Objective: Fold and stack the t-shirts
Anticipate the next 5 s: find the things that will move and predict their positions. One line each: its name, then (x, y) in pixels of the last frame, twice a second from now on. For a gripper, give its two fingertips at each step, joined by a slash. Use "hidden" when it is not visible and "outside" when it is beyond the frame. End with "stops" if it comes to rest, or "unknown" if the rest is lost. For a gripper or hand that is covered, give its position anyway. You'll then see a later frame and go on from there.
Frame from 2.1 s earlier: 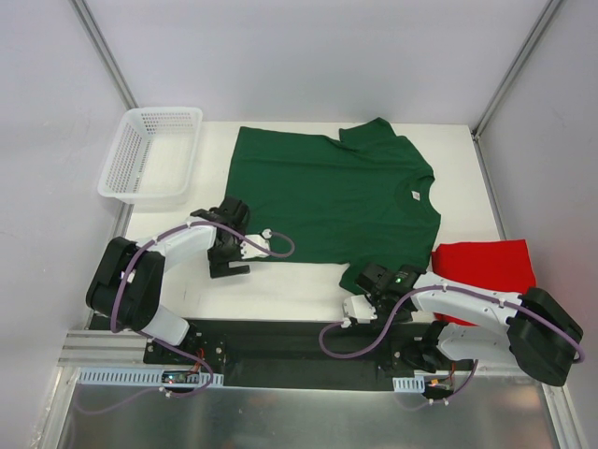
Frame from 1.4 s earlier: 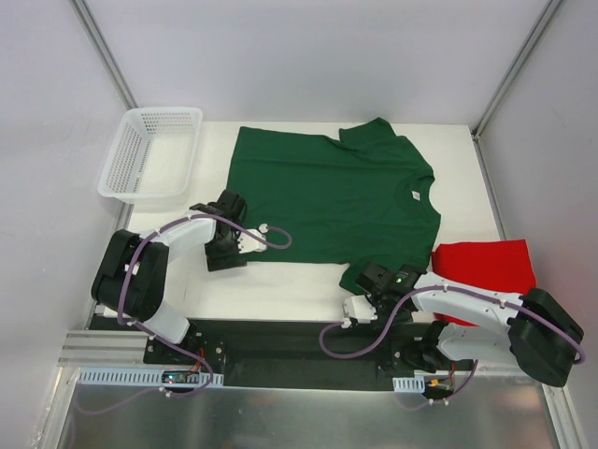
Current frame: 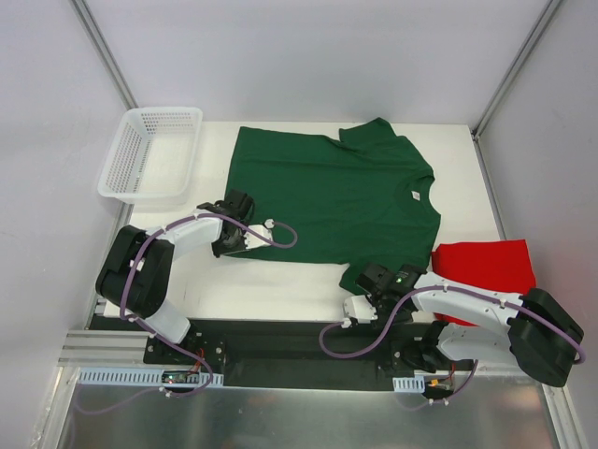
robot's left gripper: (220, 247)/(221, 251) (220, 249)/(221, 250) (220, 248)/(220, 248) (218, 248)/(218, 249) (215, 249)/(215, 251) (214, 250)/(215, 252) (215, 262)/(215, 264) (215, 260)/(216, 270) (214, 261)/(215, 267) (212, 267)/(213, 275) (213, 271)/(213, 280)
robot's right gripper: (400, 317)/(396, 305) (399, 311)/(399, 310) (399, 309)/(399, 308) (398, 285)/(398, 285) (404, 279)/(404, 278) (406, 271)/(406, 270) stops

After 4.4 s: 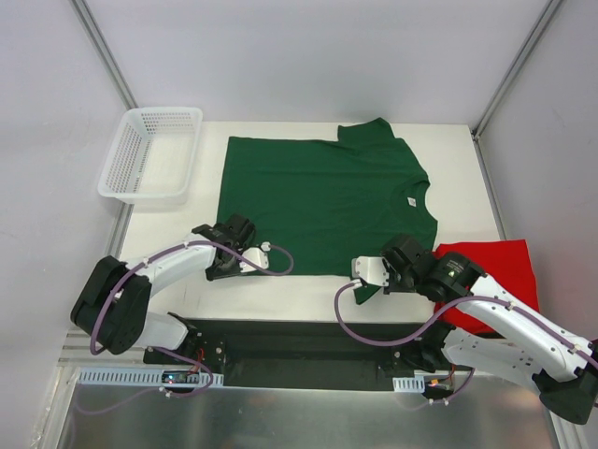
robot's left gripper: (211, 265)/(212, 273) (212, 270)/(213, 280) (215, 274)/(215, 275) (215, 269)/(215, 270) (210, 266)/(210, 266) (206, 261)/(207, 262) (206, 261)/(206, 262) (204, 254)/(204, 254) (202, 247)/(202, 248) (198, 242)/(198, 243) (193, 239)/(193, 240)
robot's right gripper: (406, 271)/(406, 271) (406, 271)/(406, 271) (406, 274)/(406, 273) (406, 273)/(406, 273) (407, 270)/(407, 270) (413, 260)/(413, 260) (424, 242)/(424, 241) (427, 240)/(427, 240) (428, 250)/(428, 249) (424, 259)/(425, 259) (427, 261)/(427, 260)

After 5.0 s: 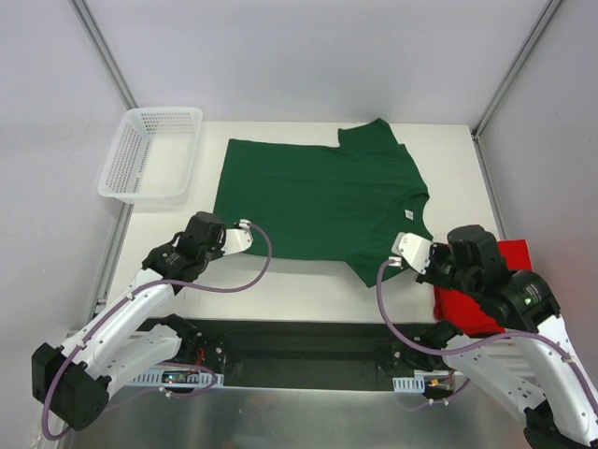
robot's left gripper: (193, 239)/(193, 240) (191, 236)/(191, 236) (196, 233)/(196, 233) (199, 228)/(199, 228) (197, 215)/(197, 216) (198, 212)/(198, 213) (196, 211)/(196, 212) (197, 212)/(197, 212) (197, 211)/(197, 211) (201, 200)/(201, 201) (203, 199)/(204, 200)
robot's right gripper: (427, 261)/(427, 260) (427, 262)/(427, 261) (423, 244)/(423, 243) (420, 227)/(421, 226) (419, 209)/(420, 208) (419, 204)/(420, 204) (415, 199)/(415, 199) (410, 198)/(410, 197) (410, 191)/(410, 191) stops

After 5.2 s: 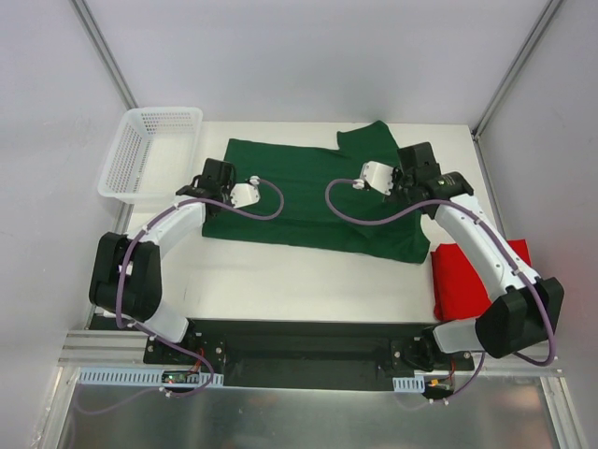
robot's left gripper: (204, 200)/(205, 200) (205, 199)/(206, 200) (207, 199)/(207, 200) (209, 199)/(209, 199) (211, 198)/(211, 198) (210, 196)/(210, 197) (206, 193)/(207, 194) (206, 193)/(207, 194) (208, 197)/(208, 198) (201, 180)/(207, 209) (215, 185)/(225, 215)
robot's right gripper: (413, 193)/(413, 192) (412, 194)/(413, 194) (410, 190)/(410, 190) (408, 192)/(408, 192) (407, 188)/(407, 188) (407, 187)/(407, 186) (406, 180)/(406, 180) (405, 179)/(405, 179) (405, 181)/(405, 181) (398, 197)/(411, 169) (374, 207)/(384, 189)

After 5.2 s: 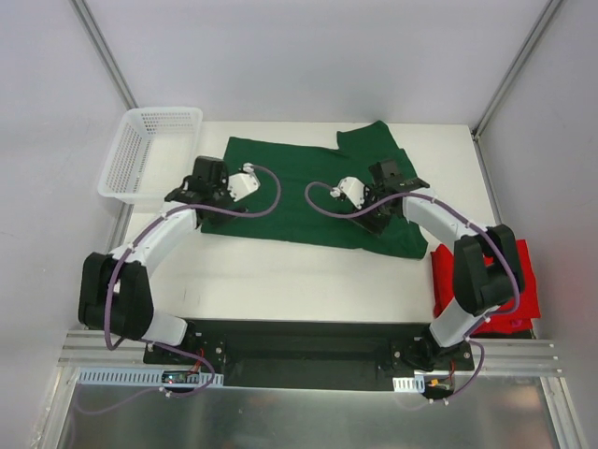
robot's left gripper: (203, 184)/(220, 213) (178, 195)/(202, 220) (180, 202)/(205, 226) (183, 207)/(208, 230) (185, 207)/(210, 231) (192, 214)/(214, 237) (205, 205)/(225, 227) (204, 200)/(224, 222) (201, 197)/(221, 218) (200, 197)/(220, 219) (191, 193)/(212, 216)
robot's right gripper: (368, 230)/(375, 214) (356, 227)/(362, 214) (358, 222)/(361, 213) (359, 208)/(360, 207) (348, 201)/(361, 174) (387, 218)/(404, 194) (402, 245)/(421, 223) (409, 249)/(429, 228) (410, 252)/(430, 230) (412, 250)/(432, 229) (410, 241)/(430, 221)

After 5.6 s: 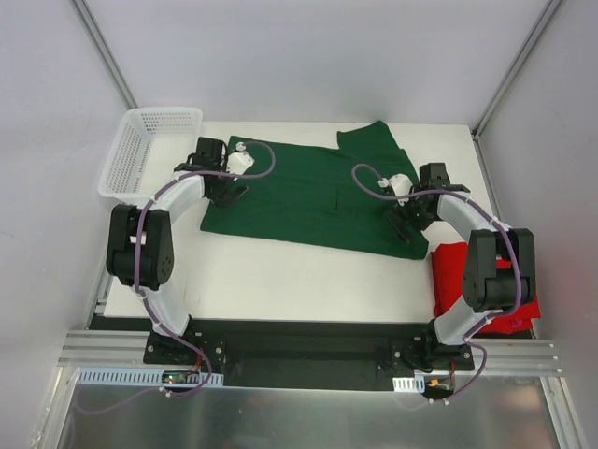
green t-shirt: (322, 191) (322, 192) (322, 192) (322, 197) (321, 209) (318, 219) (313, 226) (309, 233) (307, 237) (307, 243) (308, 249)
robot's left gripper: (205, 179)/(225, 202) (213, 178)/(230, 202) (213, 180)/(229, 204) (212, 191)/(228, 216) (216, 202)/(230, 229) (208, 215)/(220, 243) (202, 223)/(213, 252) (197, 233)/(208, 263) (195, 238)/(206, 268) (195, 241)/(206, 270) (197, 244)/(207, 275)
robot's right gripper: (401, 237)/(421, 217) (399, 228)/(420, 208) (397, 235)/(415, 214) (399, 237)/(416, 214) (401, 254)/(415, 229) (397, 260)/(410, 234) (398, 266)/(409, 240) (394, 275)/(403, 247) (393, 279)/(401, 250) (393, 287)/(399, 258) (397, 299)/(401, 269)

